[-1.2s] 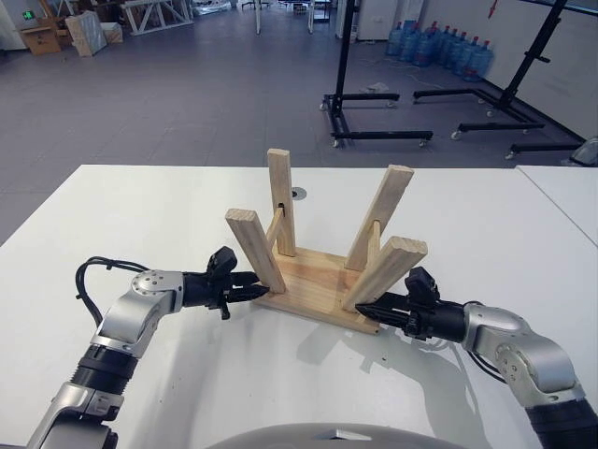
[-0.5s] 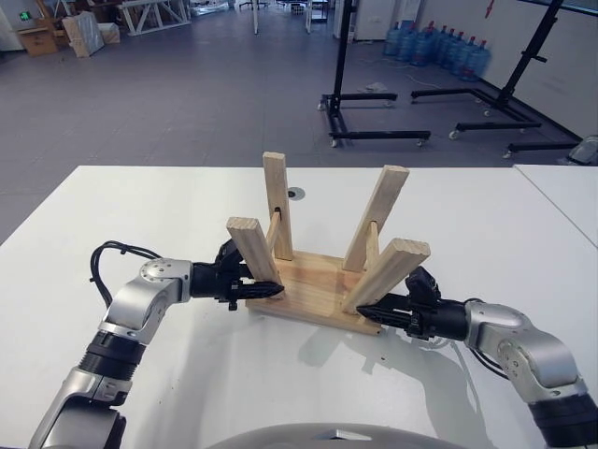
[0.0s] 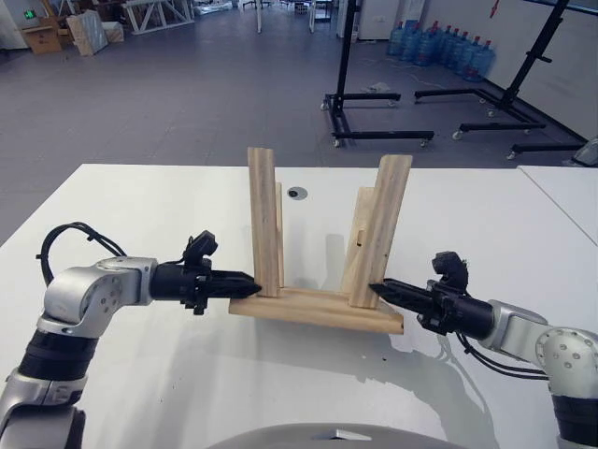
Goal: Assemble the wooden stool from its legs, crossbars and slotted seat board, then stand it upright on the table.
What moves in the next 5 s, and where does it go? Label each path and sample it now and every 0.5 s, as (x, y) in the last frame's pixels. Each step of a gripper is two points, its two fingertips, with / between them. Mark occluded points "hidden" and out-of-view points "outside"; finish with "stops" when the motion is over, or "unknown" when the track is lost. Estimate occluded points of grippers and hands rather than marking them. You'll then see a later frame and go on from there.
wooden stool: (320, 256) (320, 236) (319, 227) (319, 227) (319, 227) (319, 227) (318, 220) (318, 207) (311, 197) (303, 186) (294, 176)
left gripper: (262, 288)/(256, 279) (270, 231)/(264, 233) (250, 200)/(248, 204) (237, 268)/(228, 251) (254, 261)/(241, 232) (266, 269)/(255, 243) (264, 255)/(256, 238) (255, 227)/(247, 223) (243, 193)/(239, 199) (230, 157)/(232, 172) (217, 120)/(224, 146)
right gripper: (369, 285)/(381, 279) (373, 241)/(378, 242) (407, 198)/(411, 205) (396, 283)/(404, 270) (384, 285)/(397, 263) (371, 279)/(382, 257) (372, 258)/(382, 244) (384, 229)/(392, 225) (388, 213)/(394, 220) (389, 201)/(394, 218) (389, 189)/(393, 216)

